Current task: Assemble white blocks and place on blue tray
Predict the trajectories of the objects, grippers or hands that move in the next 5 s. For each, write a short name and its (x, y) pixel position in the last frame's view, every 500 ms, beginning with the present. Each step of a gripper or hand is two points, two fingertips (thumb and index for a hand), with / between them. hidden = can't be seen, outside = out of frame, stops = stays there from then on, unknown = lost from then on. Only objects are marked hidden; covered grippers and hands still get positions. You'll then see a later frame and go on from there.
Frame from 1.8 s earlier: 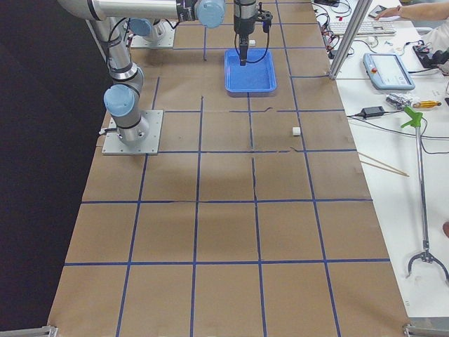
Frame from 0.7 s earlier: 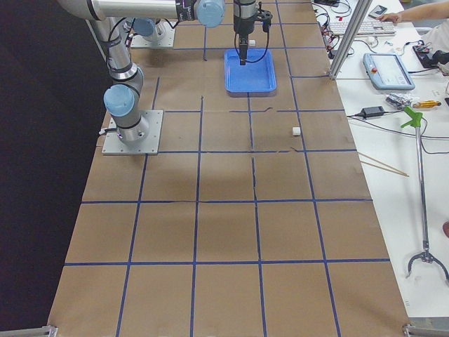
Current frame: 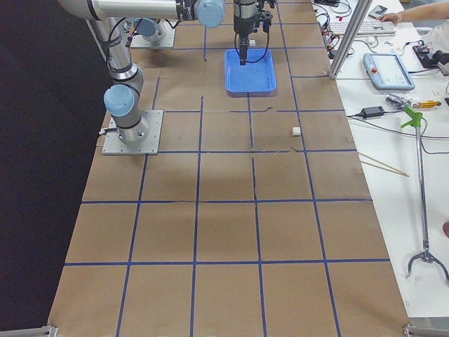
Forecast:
small white block: (252, 43) (252, 43) hidden hidden hidden hidden hidden hidden hidden hidden (243, 69)
person's hand: (384, 20)/(377, 19) (384, 20)/(377, 19) (384, 20)/(377, 19) (384, 20)/(377, 19) (384, 20)/(377, 19) (384, 20)/(377, 19) (384, 20)/(377, 19) (384, 20)/(377, 19) (391, 18)/(384, 17) (397, 15)/(391, 15) (401, 13)/(396, 13)
robot's left gripper: (253, 21)/(255, 30) (252, 36)/(254, 45) (251, 39)/(253, 47) (253, 41)/(254, 44) (257, 40)/(256, 43) (255, 51)/(250, 53) (250, 63)/(244, 63) (248, 71)/(242, 71) (249, 69)/(237, 69) (251, 51)/(234, 51) (244, 29)/(226, 28)
robot's right gripper: (243, 52)/(243, 65) (243, 52)/(243, 65) (243, 52)/(243, 65) (243, 52)/(243, 65) (244, 53)/(249, 66) (243, 56)/(259, 64) (246, 74)/(267, 76) (264, 94)/(285, 91) (279, 110)/(300, 108) (284, 123)/(304, 122) (286, 130)/(305, 129)

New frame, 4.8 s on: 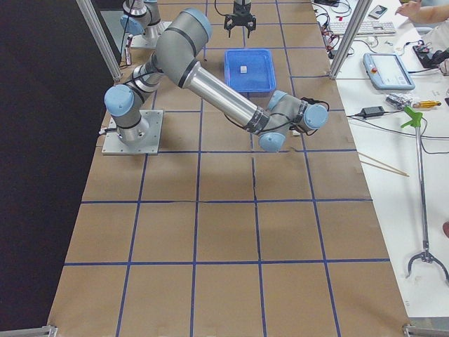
robot's left gripper: (246, 35)/(229, 34) (239, 22)/(222, 24) (238, 7)/(226, 13) outside outside stops
robot's right gripper: (286, 128)/(305, 127) (287, 133)/(305, 131) (286, 133)/(304, 131) (289, 132)/(301, 131) (293, 131)/(300, 130) (296, 115)/(303, 114) (279, 93)/(286, 92) (263, 79)/(270, 78) (253, 75)/(259, 75) (244, 75)/(250, 75) (243, 75)/(249, 75)

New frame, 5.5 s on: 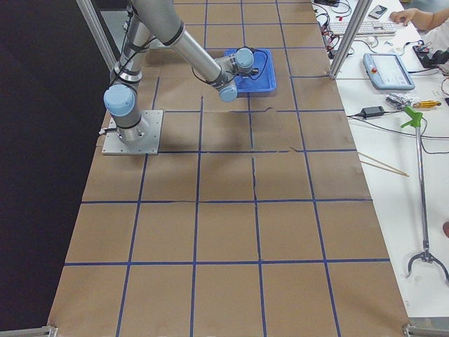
person's hand: (396, 20)/(389, 18) (396, 20)/(389, 18) (397, 20)/(389, 18) (397, 20)/(390, 18) (398, 20)/(391, 17) (399, 20)/(392, 17) (400, 20)/(393, 17) (402, 20)/(395, 17) (404, 21)/(398, 19) stops
robot's right gripper: (242, 76)/(248, 76) (242, 75)/(248, 75) (241, 74)/(247, 74) (241, 74)/(247, 74) (240, 74)/(246, 74) (239, 73)/(245, 73) (240, 73)/(246, 73) (240, 73)/(245, 73) (239, 73)/(246, 73) (238, 72)/(248, 72) (240, 65)/(256, 67)

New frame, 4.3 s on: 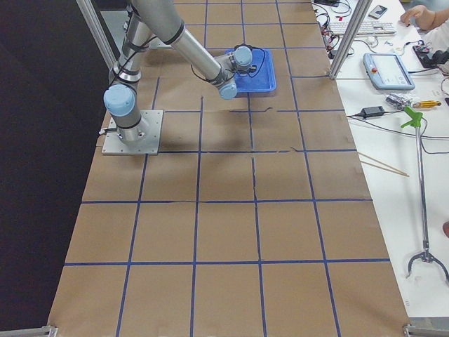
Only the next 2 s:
robot's right gripper: (238, 72)/(247, 72) (239, 67)/(255, 68) (239, 64)/(255, 68) (247, 64)/(260, 73) (246, 57)/(252, 71)

